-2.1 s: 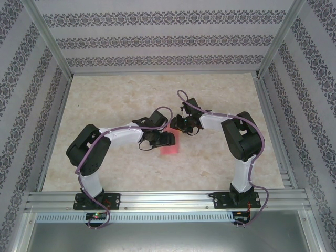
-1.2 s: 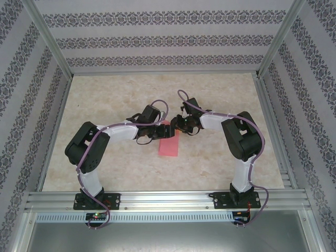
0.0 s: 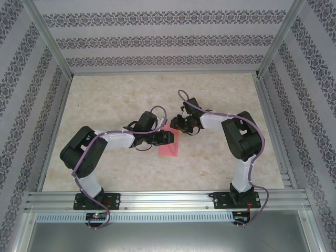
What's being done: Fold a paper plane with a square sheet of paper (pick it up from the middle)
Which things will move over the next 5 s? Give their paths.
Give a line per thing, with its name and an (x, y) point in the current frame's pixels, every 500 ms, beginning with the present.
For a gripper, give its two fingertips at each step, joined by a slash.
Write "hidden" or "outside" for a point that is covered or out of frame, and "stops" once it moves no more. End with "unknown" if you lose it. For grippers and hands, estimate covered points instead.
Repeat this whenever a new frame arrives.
robot's right gripper: (171, 128)/(176, 130) (177, 126)/(183, 129) (178, 136)/(183, 139) (177, 139)/(178, 140) (176, 143)/(177, 143) (176, 142)/(177, 142) (177, 142)/(177, 142) (177, 143)/(177, 143) (176, 142)/(177, 142) (177, 138)/(178, 138) (175, 143)/(176, 143)

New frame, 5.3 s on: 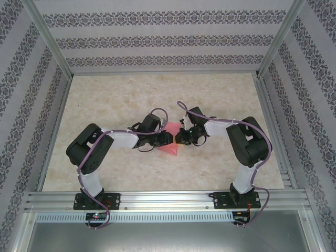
robot's left gripper: (170, 142)/(173, 141) (165, 142)/(168, 141) (164, 140)/(167, 139) (158, 135)/(162, 134) (166, 137)/(168, 137) (165, 141)/(167, 140) stops
robot's right gripper: (175, 143)/(176, 143) (175, 143)/(176, 143) (175, 143)/(176, 143) (175, 142)/(176, 143) (175, 142)/(176, 142) (175, 141)/(176, 141) (169, 145)/(170, 145) (171, 151)/(172, 151) (173, 152)/(174, 152) stops

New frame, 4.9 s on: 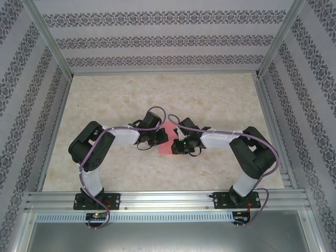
robot's left gripper: (165, 141)/(166, 141) (166, 141)/(166, 141) (166, 141)/(166, 141) (166, 141)/(166, 141) (166, 141)/(167, 140) (169, 143)/(172, 142) (170, 146)/(172, 146) (169, 145)/(170, 145) (162, 140)/(163, 139) (153, 129)/(155, 129) (148, 132)/(156, 130)
robot's right gripper: (173, 153)/(174, 153) (174, 155)/(175, 155) (178, 156)/(179, 156) (171, 149)/(172, 149) (174, 153)/(175, 153) (174, 154)/(174, 154) (174, 154)/(174, 154) (174, 154)/(174, 154) (173, 153)/(173, 153) (171, 151)/(174, 151) (172, 127)/(181, 129)

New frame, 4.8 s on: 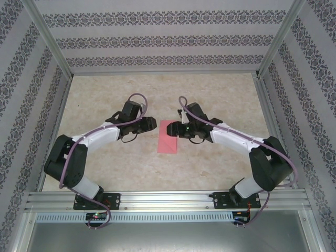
pink folded paper: (168, 137) (168, 137) (168, 137) (168, 137) (168, 137) (168, 135) (152, 115) (156, 122) (159, 128) (161, 132) (161, 134)
robot's left gripper: (148, 127)/(155, 125) (154, 136)/(161, 133) (159, 140)/(165, 137) (161, 143)/(167, 140) (164, 139)/(169, 137) (166, 134)/(167, 134) (152, 115)/(152, 115) (146, 118)/(147, 118) (158, 129)/(158, 130) (162, 135)/(168, 139) (158, 120)/(174, 122)
robot's right gripper: (167, 132)/(175, 134) (173, 133)/(179, 135) (173, 136)/(176, 136) (176, 136)/(177, 137) (176, 136)/(177, 136) (180, 127)/(189, 131) (197, 120)/(210, 126) (204, 123)/(220, 131) (209, 124)/(225, 133) (211, 124)/(226, 133) (198, 120)/(212, 127)

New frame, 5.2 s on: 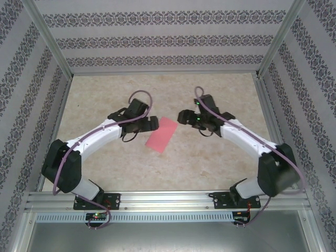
pink folded paper: (162, 134) (162, 134) (162, 135) (167, 136) (172, 137) (176, 137) stops
robot's left gripper: (138, 127)/(155, 124) (121, 139)/(137, 131) (123, 138)/(139, 130) (134, 135)/(147, 129) (170, 131)/(176, 130) (169, 132)/(176, 130) (169, 132)/(175, 130) (169, 132)/(175, 130) (169, 132)/(174, 130) (171, 130)/(177, 128) (169, 131)/(175, 130)
robot's right gripper: (180, 119)/(192, 122) (148, 128)/(156, 129) (151, 136)/(160, 136) (165, 140)/(174, 138) (181, 135)/(192, 140) (180, 141)/(189, 146) (177, 146)/(186, 152) (174, 147)/(182, 153) (176, 144)/(180, 148) (181, 148)/(181, 148) (181, 149)/(181, 149)

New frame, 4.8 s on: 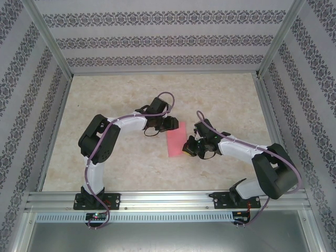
robot's left gripper: (171, 128)/(177, 127) (169, 130)/(175, 129) (169, 130)/(175, 129) (168, 129)/(174, 127) (169, 132)/(174, 131) (169, 132)/(174, 131) (169, 132)/(174, 131) (169, 132)/(174, 131) (169, 132)/(174, 131) (155, 124)/(161, 122) (155, 132)/(160, 130)
robot's right gripper: (183, 151)/(183, 152) (176, 141)/(176, 141) (172, 142)/(172, 142) (172, 143)/(172, 143) (173, 143)/(173, 143) (172, 143)/(172, 143) (172, 143)/(172, 143) (171, 143)/(172, 143) (171, 143)/(171, 143) (167, 141)/(172, 144) (170, 142)/(173, 144)

